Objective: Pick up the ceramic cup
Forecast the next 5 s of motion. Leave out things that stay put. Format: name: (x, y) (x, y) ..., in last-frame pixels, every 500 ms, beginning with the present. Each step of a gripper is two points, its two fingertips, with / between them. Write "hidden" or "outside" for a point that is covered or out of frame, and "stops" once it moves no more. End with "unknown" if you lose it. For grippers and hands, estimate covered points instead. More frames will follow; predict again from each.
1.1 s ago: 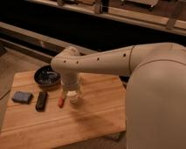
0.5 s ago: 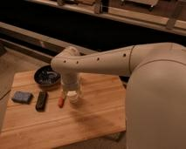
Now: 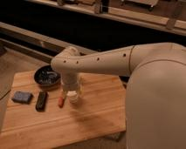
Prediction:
white ceramic cup: (73, 94) (73, 94) (73, 94) (73, 94) (73, 94) (73, 94) (71, 94) (69, 93) (68, 88) (66, 87) (68, 89)
robot's right gripper: (64, 99)/(83, 96) (64, 99)/(83, 96) (64, 99)/(83, 96) (65, 94)/(83, 93) (69, 89)/(87, 90) (68, 95)/(85, 95) (73, 98)/(80, 98) (75, 95)/(76, 95) (75, 89)/(76, 90) (70, 87)/(72, 87) (74, 90)/(75, 90)

